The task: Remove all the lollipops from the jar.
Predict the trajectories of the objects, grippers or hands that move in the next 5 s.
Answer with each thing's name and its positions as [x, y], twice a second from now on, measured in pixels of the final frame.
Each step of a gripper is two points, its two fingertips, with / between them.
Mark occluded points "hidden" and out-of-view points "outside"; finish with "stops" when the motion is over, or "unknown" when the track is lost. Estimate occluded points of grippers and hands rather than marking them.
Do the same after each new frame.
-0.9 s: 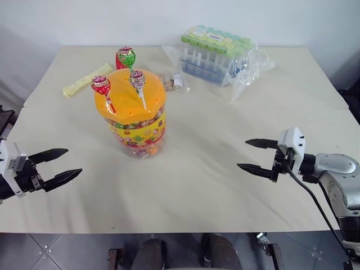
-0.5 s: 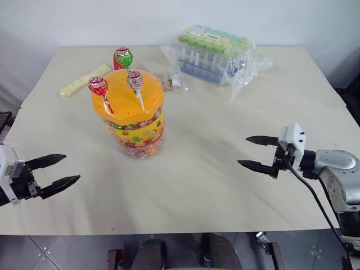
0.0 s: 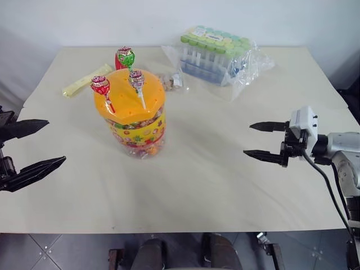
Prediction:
red lollipop: [102, 92] [102, 92] [102, 92] [100, 69] [25, 59] [32, 135] [34, 167] [32, 169] [29, 172] [25, 175] [24, 176]
purple lollipop with white stick: [138, 86] [138, 86] [138, 86] [141, 86] [138, 86] [138, 86] [138, 86] [136, 86] [131, 87] [126, 88] [124, 91]
green lollipop: [128, 65] [128, 65] [128, 65] [128, 65] [128, 65] [128, 65] [128, 65] [126, 66] [120, 67] [115, 68] [114, 68]
left gripper: [49, 122]/[66, 157] [88, 93]/[101, 129] [117, 97]/[119, 121] [117, 79]/[119, 84] [40, 70]/[43, 73] [35, 136]/[38, 138] [13, 141]/[40, 146] [25, 104]/[51, 118] [40, 107]/[58, 130] [54, 110]/[65, 142] [56, 112]/[66, 144]
right gripper: [249, 126]/[243, 151] [244, 106]/[237, 136] [241, 101]/[233, 133] [244, 100]/[236, 131] [244, 96]/[236, 128] [236, 97]/[230, 128] [233, 97]/[227, 128] [214, 93]/[208, 126] [172, 94]/[164, 128] [130, 94]/[121, 130] [121, 99]/[118, 115]

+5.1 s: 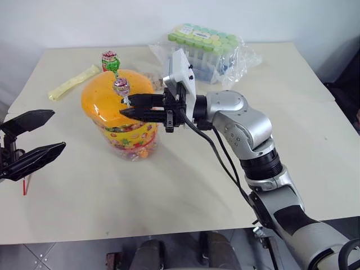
red lollipop: [24, 176] [24, 176] [24, 176] [24, 176] [24, 176] [23, 177] [17, 182] stops
purple lollipop with white stick: [123, 92] [166, 72] [239, 112] [255, 136] [249, 140] [246, 142] [241, 141] hidden [241, 141] stops
green lollipop: [114, 68] [114, 68] [110, 69] [114, 68] [114, 68] [113, 68] [106, 70] [132, 45] [164, 14] [266, 105] [294, 147]
left gripper: [55, 112]/[66, 144] [54, 111]/[62, 142] [41, 121]/[51, 150] [37, 122]/[48, 149] [36, 116]/[48, 143] [38, 110]/[49, 137] [40, 107]/[53, 135] [43, 108]/[56, 135] [47, 106]/[60, 133] [47, 116]/[59, 140] [46, 123]/[61, 140]
right gripper: [121, 101]/[119, 111] [161, 81]/[159, 88] [238, 117]/[235, 120] [252, 126]/[246, 134] [242, 109]/[232, 126] [203, 84]/[193, 112] [129, 66]/[124, 101] [137, 39]/[132, 59] [156, 6]/[155, 10] [261, 102]/[258, 105] [289, 142]/[282, 145]

